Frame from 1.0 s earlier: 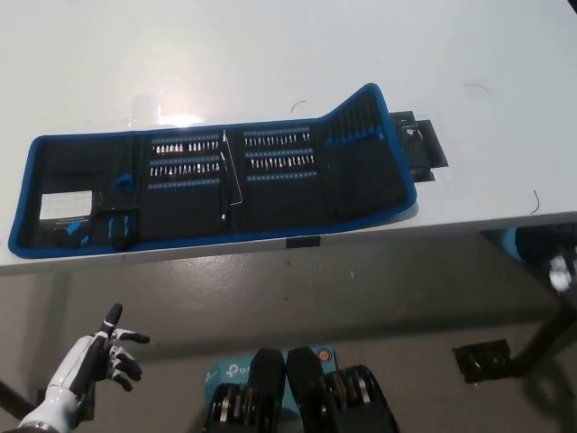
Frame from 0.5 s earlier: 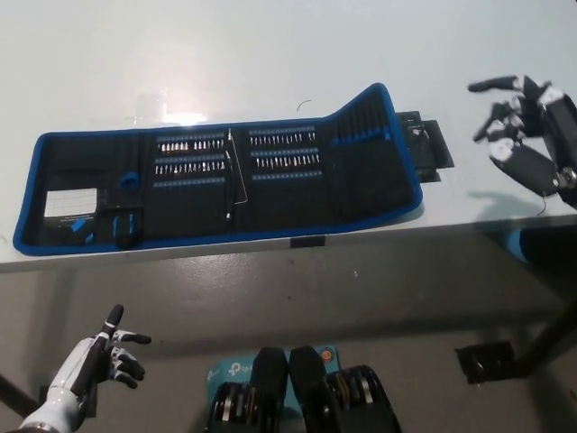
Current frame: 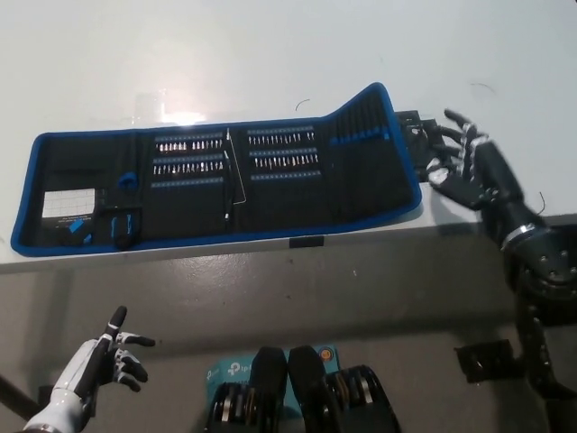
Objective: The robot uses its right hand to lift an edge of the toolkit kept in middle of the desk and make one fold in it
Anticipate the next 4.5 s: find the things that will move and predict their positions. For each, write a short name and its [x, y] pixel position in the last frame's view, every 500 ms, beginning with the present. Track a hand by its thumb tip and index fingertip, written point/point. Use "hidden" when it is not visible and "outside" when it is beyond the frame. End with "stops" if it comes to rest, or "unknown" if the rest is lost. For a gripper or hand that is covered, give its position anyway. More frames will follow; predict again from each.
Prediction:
black toolkit case with blue trim: [219, 180] [213, 180] [202, 181] [200, 182] [212, 185] [192, 188] [175, 193] stops
left hand: [123, 308]/[154, 343] [125, 308]/[157, 341] [124, 307]/[156, 341] [125, 304]/[157, 340] [127, 304]/[160, 339] [131, 301]/[164, 334] [135, 283]/[168, 312] [134, 277]/[166, 304] [133, 287]/[165, 315] [132, 291]/[164, 324]
right hand: [433, 163]/[446, 113] [407, 183]/[426, 140] [353, 174]/[372, 135] [358, 177]/[372, 151] [374, 171]/[390, 152] [334, 170]/[342, 147] [297, 211]/[291, 192] [289, 221]/[279, 198] [292, 221]/[282, 169] [279, 214]/[276, 158]

